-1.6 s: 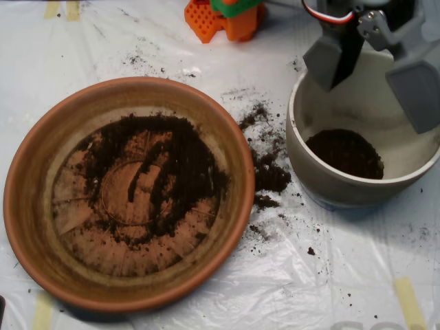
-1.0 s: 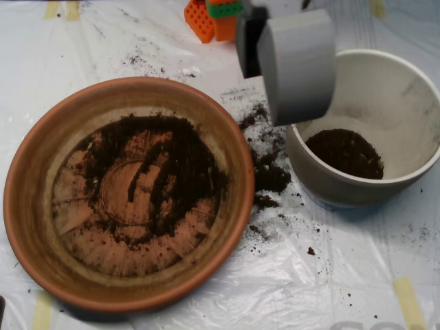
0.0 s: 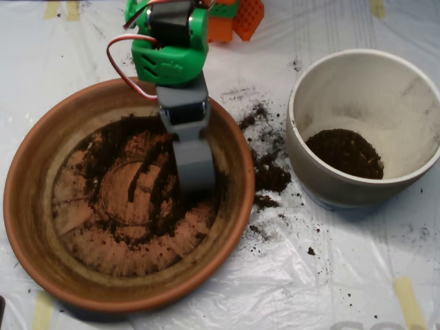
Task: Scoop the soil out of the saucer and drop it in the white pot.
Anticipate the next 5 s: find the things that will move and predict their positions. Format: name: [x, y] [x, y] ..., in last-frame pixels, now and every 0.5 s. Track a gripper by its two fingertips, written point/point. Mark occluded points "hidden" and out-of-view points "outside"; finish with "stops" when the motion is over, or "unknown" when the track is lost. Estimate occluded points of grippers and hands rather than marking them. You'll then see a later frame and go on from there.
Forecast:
gripper: [187, 137]/[195, 186] [184, 157]/[201, 208] [192, 163]/[204, 189] [195, 148]/[195, 148] [196, 127]/[196, 127] [264, 101]/[264, 101] [356, 88]/[357, 88] [352, 86]/[431, 112] [305, 88]/[351, 128] [193, 109]/[180, 160] [182, 121]/[174, 188]

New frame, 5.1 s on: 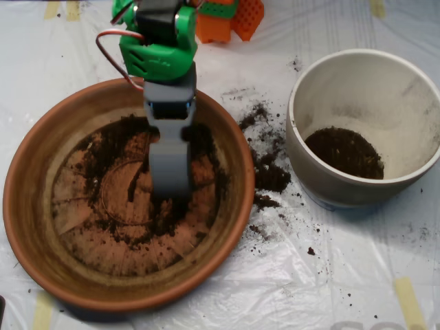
gripper: [180, 125]/[173, 194] [174, 149]/[172, 224] [176, 153]/[173, 233] [177, 151]/[178, 218] [174, 158]/[175, 187] [173, 150]/[176, 166] [185, 136]/[185, 136] [205, 132]/[205, 132] [270, 97]/[270, 97] [361, 90]/[394, 101] [350, 80]/[437, 112]

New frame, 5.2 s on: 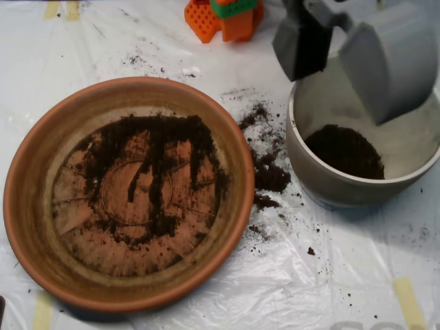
gripper: [326, 77]/[395, 111] [187, 107]/[178, 163] [168, 124]/[158, 200] [161, 146]/[154, 232] [167, 160]/[166, 238] [158, 164]/[159, 224] [161, 142]/[162, 178] [153, 146]/[152, 169] [161, 158]/[160, 174] [156, 151]/[156, 151] [182, 139]/[182, 140]

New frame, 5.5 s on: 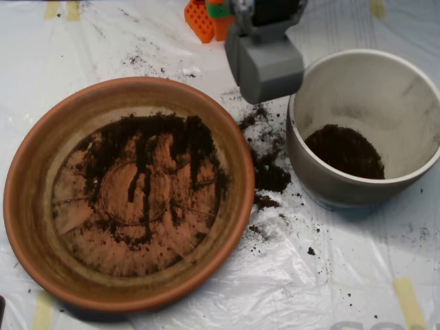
dark soil: [152, 149] [152, 149] [152, 149] [152, 149] [152, 149] [152, 149] [154, 148] [161, 145] [165, 144] stops
gripper: [262, 95]/[263, 96] [353, 81]/[355, 82] [347, 85]/[416, 108] [200, 106]/[185, 147] [131, 125]/[91, 169] [121, 135]/[78, 186] [102, 155]/[86, 173] [139, 143]/[139, 144] [160, 145]/[159, 146] [230, 110]/[230, 111] [324, 79]/[325, 79]

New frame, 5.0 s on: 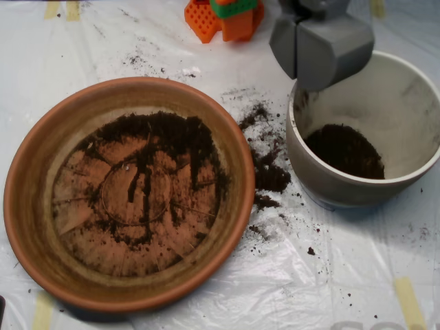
gripper: [324, 79]/[325, 79] [354, 87]/[419, 108] [282, 85]/[325, 116] [174, 116]/[192, 162] [174, 119]/[215, 156] [168, 131]/[206, 164] [163, 134]/[189, 154] [174, 131]/[215, 164] [167, 142]/[192, 160] [158, 135]/[160, 136] [185, 137]/[185, 137]

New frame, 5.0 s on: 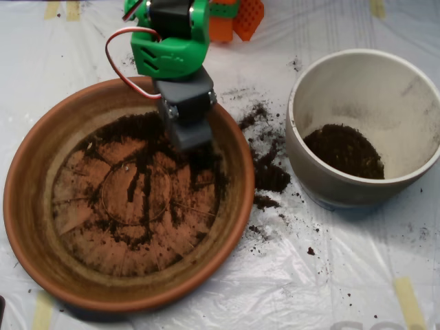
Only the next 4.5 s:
gripper: [185, 137]/[185, 137] [195, 133]/[195, 133] [257, 90]/[257, 90] [359, 84]/[408, 95] [316, 87]/[374, 115] [187, 120]/[178, 175] [163, 138]/[147, 211] [145, 168]/[127, 253] [136, 186]/[125, 252] [160, 178]/[154, 241]

